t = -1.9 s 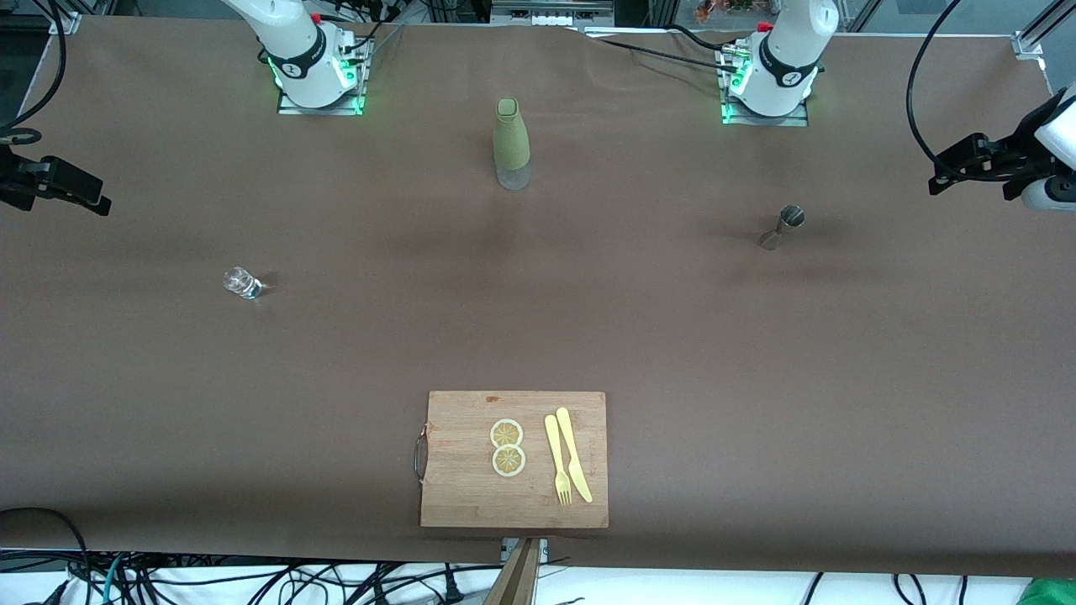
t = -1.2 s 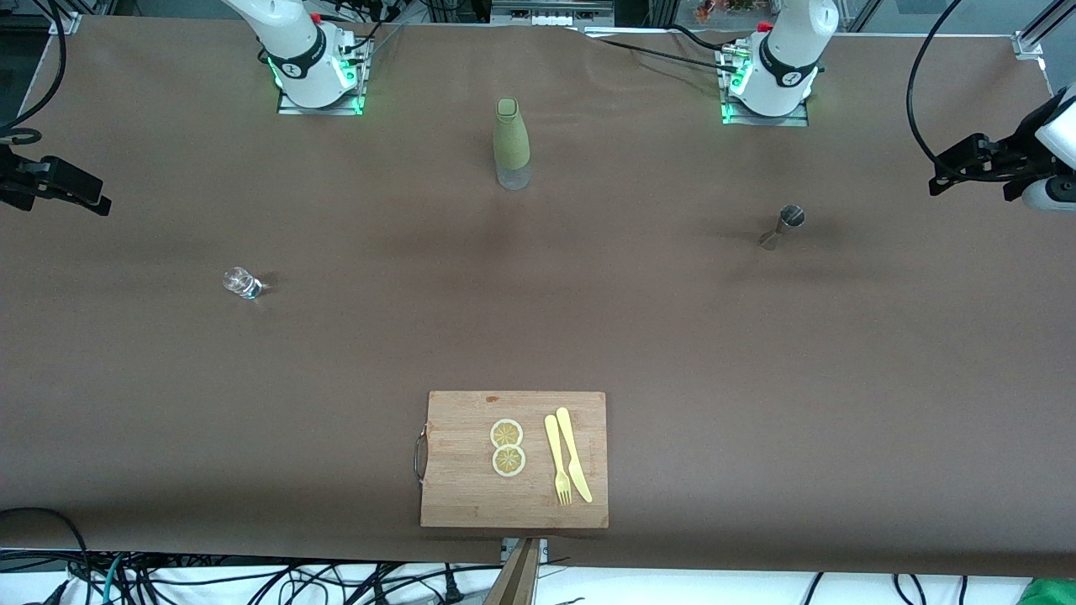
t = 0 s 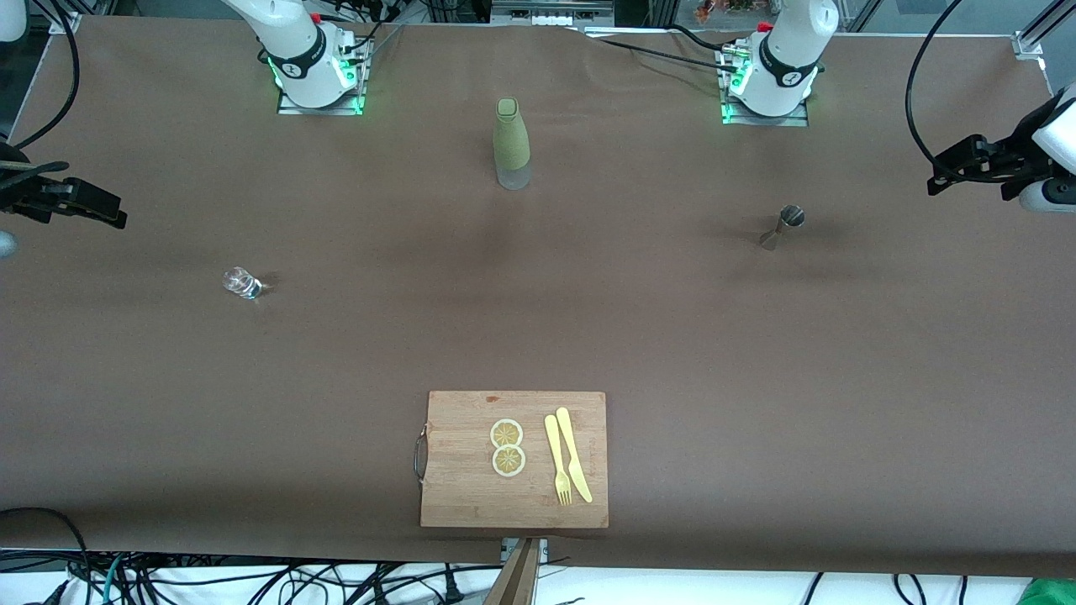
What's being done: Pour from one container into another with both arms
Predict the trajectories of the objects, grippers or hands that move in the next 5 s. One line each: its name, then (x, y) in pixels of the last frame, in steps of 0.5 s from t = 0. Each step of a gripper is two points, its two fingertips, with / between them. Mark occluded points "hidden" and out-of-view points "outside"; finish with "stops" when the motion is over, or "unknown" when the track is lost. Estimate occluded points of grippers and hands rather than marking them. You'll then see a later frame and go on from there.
robot's left gripper: (932, 187)/(1000, 191) (931, 187)/(999, 191) (926, 189)/(993, 192) (927, 193)/(993, 195) (926, 195)/(992, 198) (930, 197)/(995, 199) (923, 213)/(984, 215) (928, 228)/(986, 240) (942, 241)/(994, 265) (932, 237)/(967, 274) (900, 236)/(913, 280)
robot's right gripper: (50, 216)/(119, 221) (49, 210)/(118, 215) (51, 210)/(121, 216) (50, 210)/(120, 216) (49, 210)/(119, 216) (49, 210)/(119, 215) (48, 210)/(118, 215) (50, 209)/(120, 214) (46, 214)/(118, 212) outside/(64, 197) (7, 230)/(70, 203)

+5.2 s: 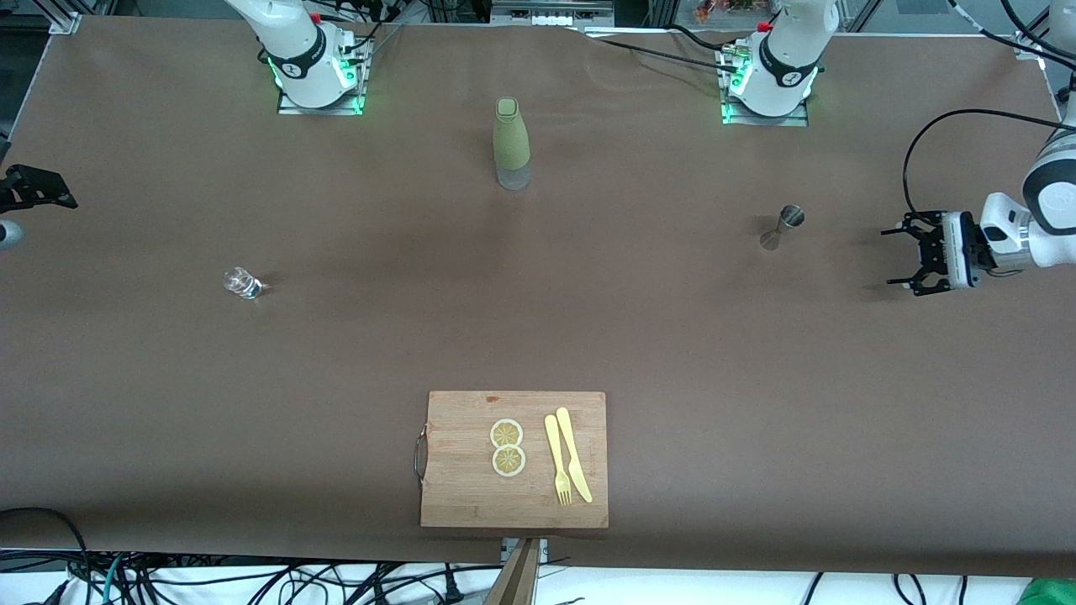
metal jigger: (782, 227) (782, 227) (782, 227) (782, 227) (782, 227) (782, 227) (782, 227) (781, 226) (780, 225) (778, 231) (721, 245)
robot's left gripper: (883, 236)/(889, 280) (849, 236)/(845, 276) (812, 226)/(805, 263) (786, 222)/(778, 259) (783, 219)/(775, 252) (780, 218)/(773, 244) (779, 217)/(772, 241) (776, 219)/(771, 238) (773, 223)/(771, 231) (779, 229)/(777, 237) (713, 249)/(710, 258)
robot's right gripper: (8, 231)/(69, 203) (41, 244)/(92, 209) (89, 268)/(121, 226) (136, 278)/(157, 233) (173, 287)/(186, 242) (202, 298)/(211, 255) (210, 306)/(221, 264) (222, 309)/(234, 267) (231, 306)/(243, 265) (238, 309)/(251, 269) (250, 312)/(262, 272)

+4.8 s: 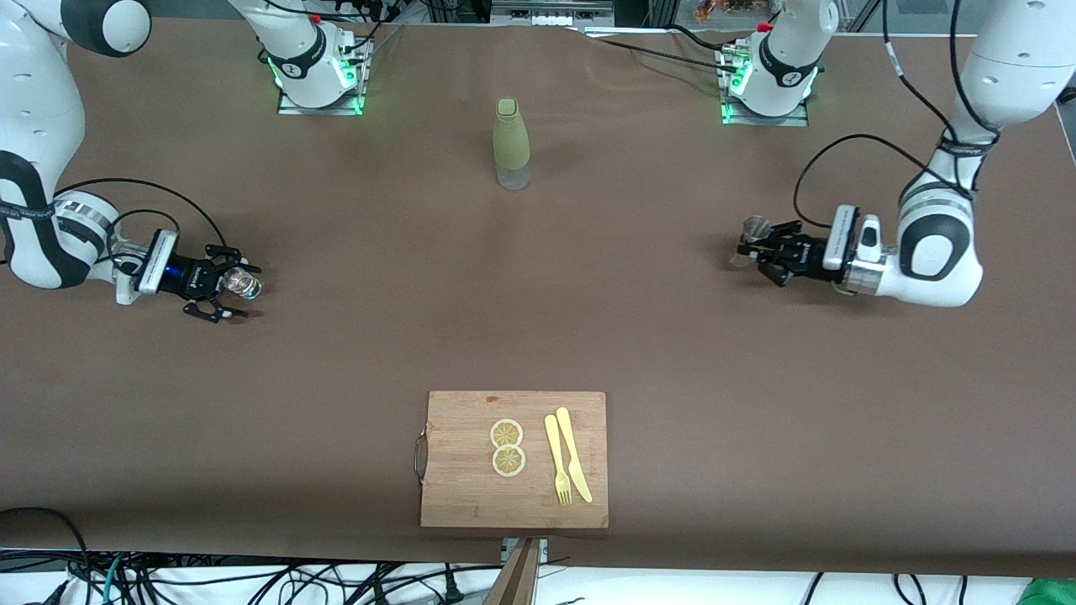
small clear glass: (244, 284) (244, 284) (245, 285) (247, 289) (247, 295) (250, 310) (265, 335) (292, 358) (319, 370) (337, 369) (351, 363)
metal jigger: (748, 240) (660, 256) (571, 265) (515, 277) (474, 290) (456, 299) (440, 305) (433, 309) stops
robot's left gripper: (737, 242)/(735, 250) (652, 257)/(650, 267) (562, 259)/(560, 270) (492, 264)/(492, 275) (478, 286)/(479, 296) (461, 292)/(463, 303) (446, 301)/(448, 311) stops
robot's right gripper: (247, 312)/(260, 272) (259, 308)/(268, 276) (268, 304)/(274, 282) (275, 306)/(279, 290) (275, 306)/(278, 296) (276, 323)/(278, 312) (298, 346)/(301, 334) (323, 371)/(326, 359) (353, 383)/(355, 371) (368, 382)/(370, 370) (382, 371)/(383, 359)

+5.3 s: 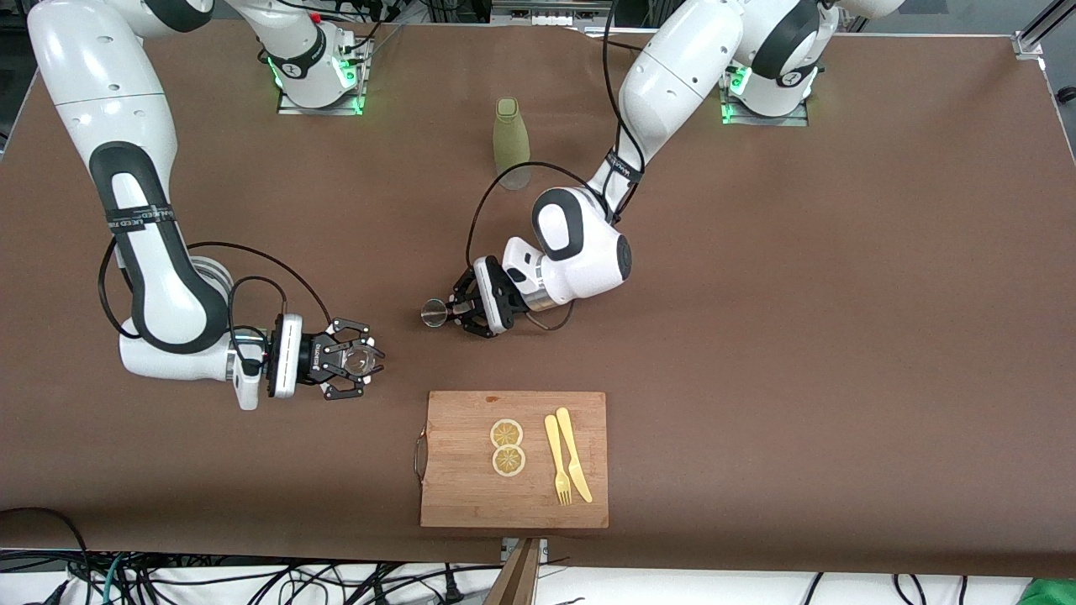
small clear glass: (360, 360) (371, 356) (382, 350) (398, 346) (412, 340) (422, 333) (430, 325) (434, 323) (434, 324) (407, 332) (350, 337)
metal jigger: (435, 316) (438, 318) (439, 320) (443, 322) (446, 326) (452, 330) (459, 331) (462, 330) (462, 330) (473, 335) (505, 333)
robot's left gripper: (441, 309)/(444, 319) (445, 311)/(448, 321) (447, 313)/(450, 323) (450, 315)/(452, 325) (454, 320)/(457, 329) (459, 323)/(461, 333) (466, 326)/(469, 336) (469, 325)/(471, 335) (470, 325)/(472, 334) (474, 328)/(476, 338) (509, 332)/(511, 342)
robot's right gripper: (390, 368)/(391, 355) (401, 365)/(402, 352) (408, 358)/(408, 345) (425, 353)/(425, 341) (436, 347)/(436, 334) (440, 339)/(440, 327) (444, 331)/(444, 319) (451, 329)/(450, 317) (450, 329)/(449, 317) (432, 340)/(432, 328) (383, 344)/(382, 331)

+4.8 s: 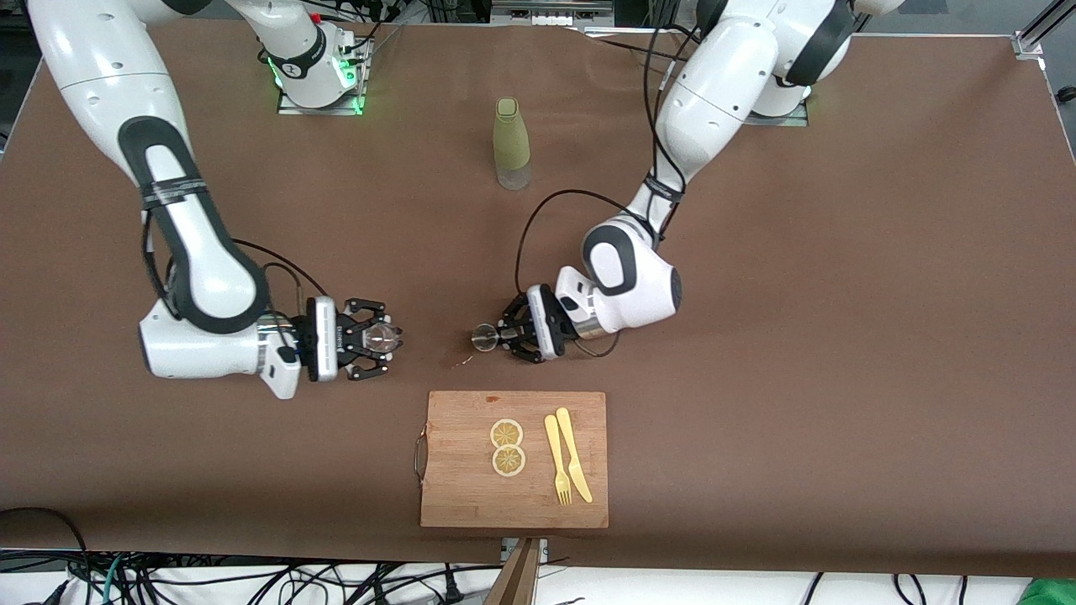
small clear glass: (380, 338) (314, 335) (264, 328) (256, 321) (269, 324) stops
metal jigger: (484, 339) (533, 326) (614, 306) (702, 284) (757, 279) (772, 292) (780, 310) stops
robot's left gripper: (491, 334)/(493, 344) (530, 322)/(530, 332) (617, 307)/(614, 317) (693, 280)/(689, 289) (751, 274)/(747, 282) (765, 290)/(762, 299) (779, 309)/(777, 318) (770, 312)/(769, 321) (771, 307)/(768, 325) (788, 311)/(784, 352) (846, 335)/(845, 377)
robot's right gripper: (406, 343)/(406, 331) (348, 343)/(348, 331) (285, 335)/(286, 323) (286, 332)/(288, 319) (297, 335)/(299, 322) (296, 343)/(300, 319) (275, 352)/(283, 310) (235, 348)/(246, 306) (179, 354)/(191, 308) (144, 375)/(158, 326) (141, 354)/(173, 321)

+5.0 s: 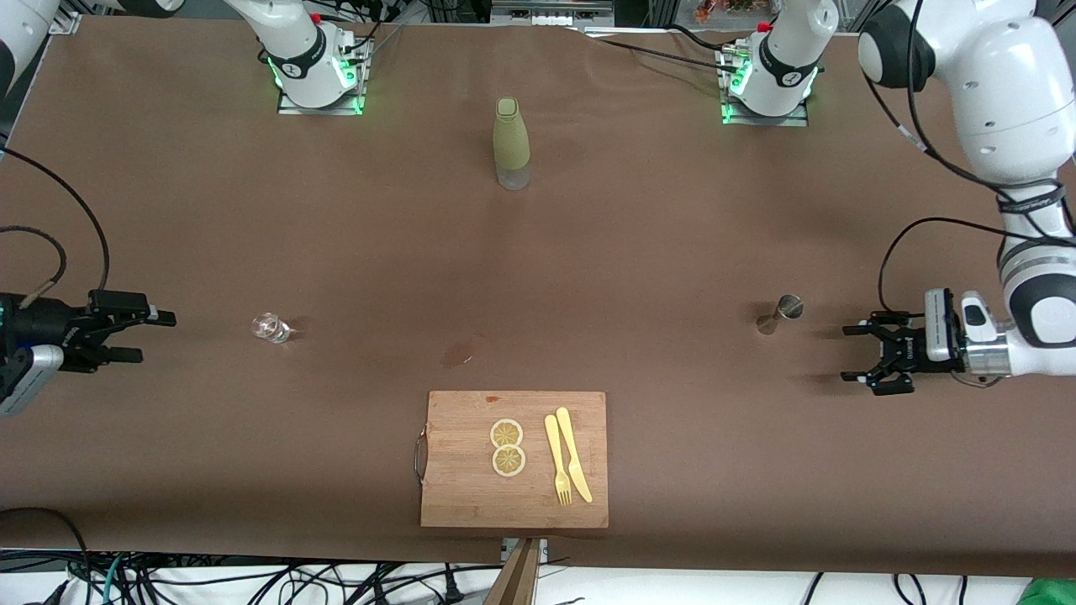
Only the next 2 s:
robot's left gripper: (846, 335)/(845, 377) (910, 313)/(914, 365) (949, 263)/(976, 321) (946, 200)/(1004, 241) (929, 182)/(996, 193)
robot's right gripper: (142, 354)/(173, 321) (93, 292)/(143, 277) (57, 210)/(117, 211) (59, 187)/(123, 189) (8, 186)/(80, 193)

